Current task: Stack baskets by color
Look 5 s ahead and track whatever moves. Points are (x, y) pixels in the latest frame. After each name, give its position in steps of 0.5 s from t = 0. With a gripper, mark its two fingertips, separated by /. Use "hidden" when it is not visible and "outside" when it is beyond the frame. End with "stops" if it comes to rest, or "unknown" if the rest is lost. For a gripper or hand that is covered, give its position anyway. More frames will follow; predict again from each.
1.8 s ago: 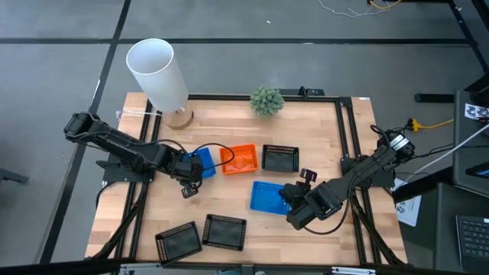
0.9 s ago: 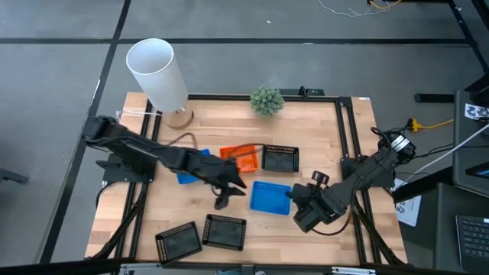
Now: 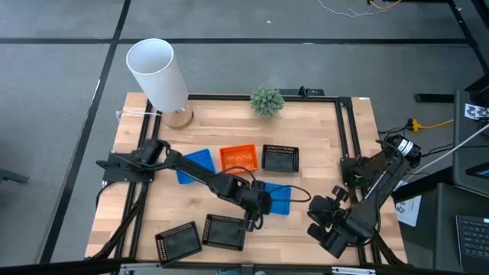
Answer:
blue plastic basket: (270, 198) (268, 195) (266, 191) (264, 188) (230, 151) (210, 150) (193, 150) (194, 160) (194, 165) stops
robot's left gripper: (264, 207)/(262, 214) (260, 205)/(259, 212) (259, 210)/(259, 210) (254, 202)/(254, 202) (225, 167)/(225, 167) (184, 152)/(184, 152) (193, 167)/(193, 167) (191, 177)/(191, 177) (191, 178)/(191, 178) (190, 177)/(191, 181) (187, 208)/(188, 212)

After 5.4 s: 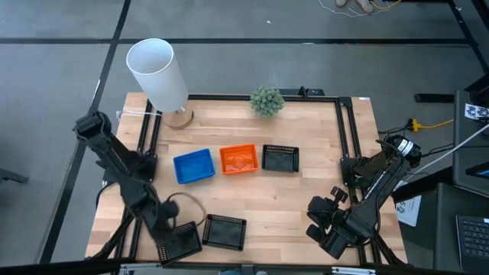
black plastic basket: (178, 243) (178, 243) (178, 243) (203, 250) (203, 250) (203, 250) (204, 249) (224, 215) (228, 206) stops
black plastic basket: (225, 232) (225, 232) (225, 232) (243, 228) (243, 228) (243, 228) (244, 228) (265, 220) (270, 218) stops
robot's left gripper: (163, 229)/(164, 233) (145, 251)/(145, 251) (147, 249)/(147, 249) (168, 244)/(168, 244) (176, 222)/(176, 222) (183, 253)/(183, 253) (205, 247)/(205, 247) (235, 210)/(235, 210) (223, 200)/(223, 200) (186, 170)/(186, 170) (200, 174)/(200, 174)
robot's right gripper: (314, 211)/(317, 206) (314, 212)/(317, 207) (314, 213)/(317, 208) (314, 212)/(316, 207) (312, 214)/(315, 209) (311, 214)/(314, 209) (310, 214)/(313, 210) (310, 214)/(313, 210) (309, 216)/(312, 211) (301, 208)/(303, 203) (292, 195)/(295, 190)

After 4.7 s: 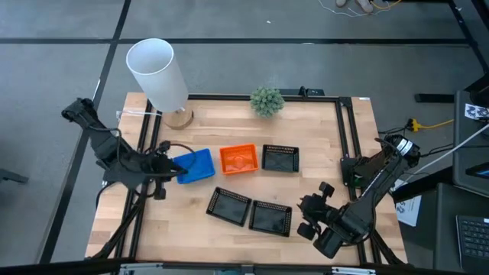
black plastic basket: (270, 218) (270, 218) (270, 218) (270, 218) (270, 218) (270, 218) (270, 218) (270, 218) (270, 218) (272, 218) (284, 189)
robot's left gripper: (189, 172)/(189, 172) (203, 173)/(203, 173) (204, 170)/(204, 170) (199, 171)/(199, 171) (195, 168)/(195, 168) stops
robot's right gripper: (298, 205)/(301, 200) (287, 184)/(290, 179) (281, 161)/(284, 157) (283, 159)/(286, 154) (274, 184)/(275, 179) (272, 199)/(272, 194) (272, 207)/(273, 201) (272, 206)/(273, 201) (277, 208)/(278, 203) (279, 208)/(279, 208) (289, 182)/(289, 182)

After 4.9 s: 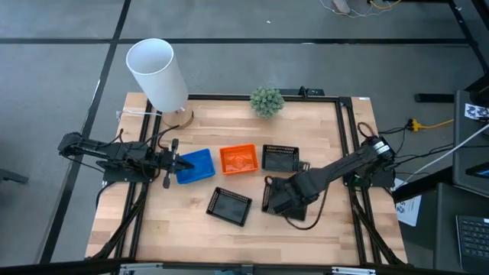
black plastic basket: (285, 199) (281, 150) (285, 154) (284, 155) (283, 157) stops
robot's right gripper: (293, 190)/(293, 190) (290, 140)/(290, 140) (289, 144)/(289, 144) (288, 148)/(288, 148) (286, 148)/(286, 147) (285, 147)/(285, 142) (264, 160)/(264, 154) (236, 200)/(236, 193) (232, 201)/(233, 194) (234, 196)/(236, 190) (238, 199)/(239, 198)

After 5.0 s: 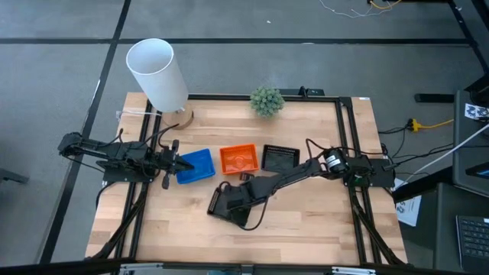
black plastic basket: (229, 207) (250, 201) (282, 155) (288, 152) (285, 154) (282, 154) (281, 156) stops
robot's right gripper: (238, 199)/(239, 198) (260, 187)/(260, 187) (292, 140)/(292, 140) (289, 144)/(289, 144) (287, 146)/(287, 146) (284, 146)/(284, 146) (284, 147)/(284, 146) (283, 150)/(283, 147) (277, 145)/(278, 138) (278, 139)/(278, 138) (280, 145)/(280, 145)

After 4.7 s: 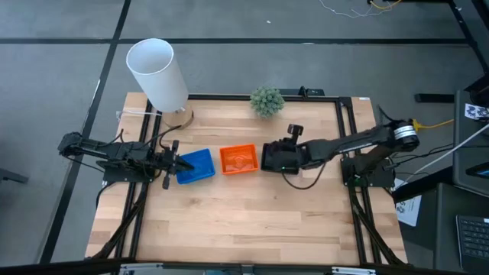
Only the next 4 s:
robot's right gripper: (280, 142)/(280, 142) (280, 142)/(280, 142) (277, 158)/(277, 157) (285, 185)/(285, 184) (301, 181)/(300, 181) (305, 179)/(305, 178) stops

